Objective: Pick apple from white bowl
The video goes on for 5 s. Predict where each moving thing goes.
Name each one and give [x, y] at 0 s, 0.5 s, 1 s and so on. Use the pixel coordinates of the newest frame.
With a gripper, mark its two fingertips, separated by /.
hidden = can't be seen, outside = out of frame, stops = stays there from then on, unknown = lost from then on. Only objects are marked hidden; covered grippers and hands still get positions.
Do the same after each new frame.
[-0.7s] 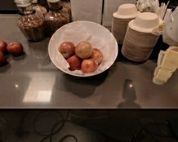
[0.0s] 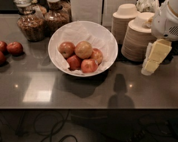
robot gripper with yellow fingers: [145, 73]/[143, 26] [135, 70]/[134, 24] [124, 66]/[124, 22] [114, 63]/[114, 21] [104, 60]/[102, 23] [95, 58]/[92, 27] [91, 60]/[89, 32] [88, 61]/[87, 34] [86, 59]/[84, 33] [83, 59]/[81, 34] [81, 60]/[80, 39]

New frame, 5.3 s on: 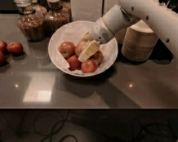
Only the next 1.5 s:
robot gripper with yellow fingers: [80, 60]/[79, 41] [80, 58]/[79, 43] [79, 56]/[79, 43] [79, 55]/[78, 42]

